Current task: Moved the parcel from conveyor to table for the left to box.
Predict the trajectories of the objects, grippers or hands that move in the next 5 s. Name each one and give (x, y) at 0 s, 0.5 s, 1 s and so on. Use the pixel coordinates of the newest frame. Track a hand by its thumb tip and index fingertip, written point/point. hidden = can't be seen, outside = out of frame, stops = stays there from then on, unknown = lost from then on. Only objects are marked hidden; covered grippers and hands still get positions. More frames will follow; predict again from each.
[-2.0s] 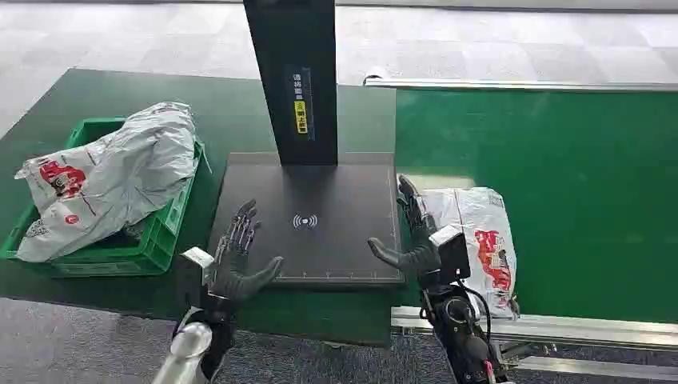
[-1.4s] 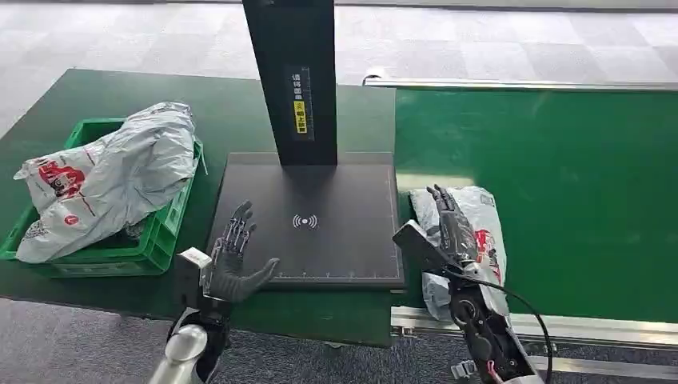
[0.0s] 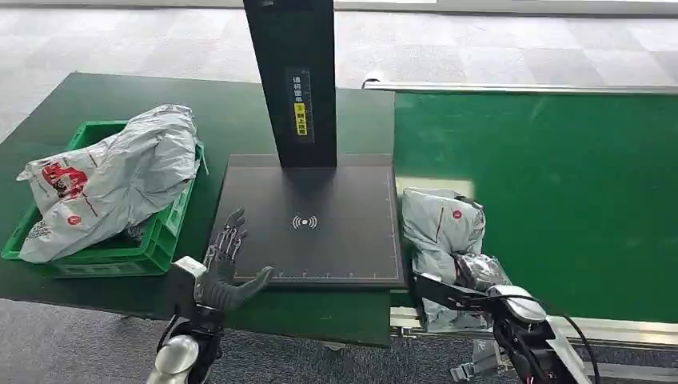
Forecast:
white plastic parcel with red print: (447, 258) (447, 247) (469, 188) (533, 146) (382, 177) (317, 221) (311, 230) stops
left robot hand: (270, 268)/(242, 210) (265, 270)/(236, 210) (262, 266)/(230, 207) (250, 252)/(211, 198) (259, 234)/(221, 179) (271, 224)/(233, 170) (272, 224)/(235, 171) (274, 222)/(236, 169) (278, 226)/(243, 173) (296, 243)/(268, 181) (311, 255)/(286, 187)
right robot hand: (443, 278)/(454, 255) (443, 272)/(450, 247) (454, 233)/(468, 199) (483, 217)/(527, 172) (385, 221)/(389, 180) (342, 239)/(325, 215) (341, 235)/(325, 188) (343, 245)/(358, 173) (356, 240)/(388, 170) (389, 223)/(436, 160) (396, 220)/(447, 160)

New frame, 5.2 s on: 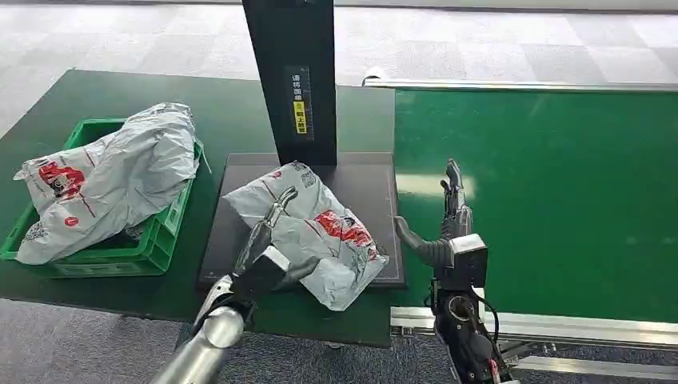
white plastic parcel with red print: (310, 231) (306, 220) (307, 216) (295, 213) (269, 196) (250, 180) (206, 166) (100, 144) (52, 94) (73, 115) (79, 155)
left robot hand: (317, 260)/(293, 190) (327, 246)/(314, 199) (327, 240)/(319, 196) (308, 229)/(300, 208) (283, 209)/(274, 187) (266, 198)/(252, 172) (231, 193)/(211, 163) (138, 178)/(104, 151) (73, 114)/(25, 95) (105, 118)/(61, 106) (129, 146)/(90, 142)
right robot hand: (398, 219)/(451, 160) (392, 224)/(452, 168) (388, 225)/(448, 168) (386, 214)/(447, 157) (395, 220)/(456, 165) (402, 225)/(465, 172) (407, 229)/(471, 177) (410, 230)/(474, 179) (409, 229)/(474, 177) (397, 231)/(458, 176) (387, 232)/(442, 176)

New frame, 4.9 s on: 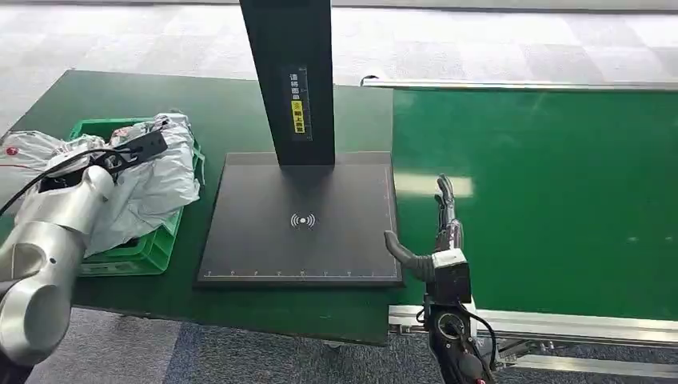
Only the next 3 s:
left robot hand: (129, 145)/(90, 142) (129, 146)/(90, 143) (138, 129)/(97, 125) (149, 116)/(97, 85) (172, 114)/(122, 88) (186, 129)/(127, 73) (211, 160)/(141, 98)
right robot hand: (388, 232)/(443, 176) (386, 232)/(440, 176) (390, 232)/(444, 176) (398, 237)/(454, 182) (400, 241)/(458, 188) (403, 240)/(461, 188) (409, 238)/(469, 187)

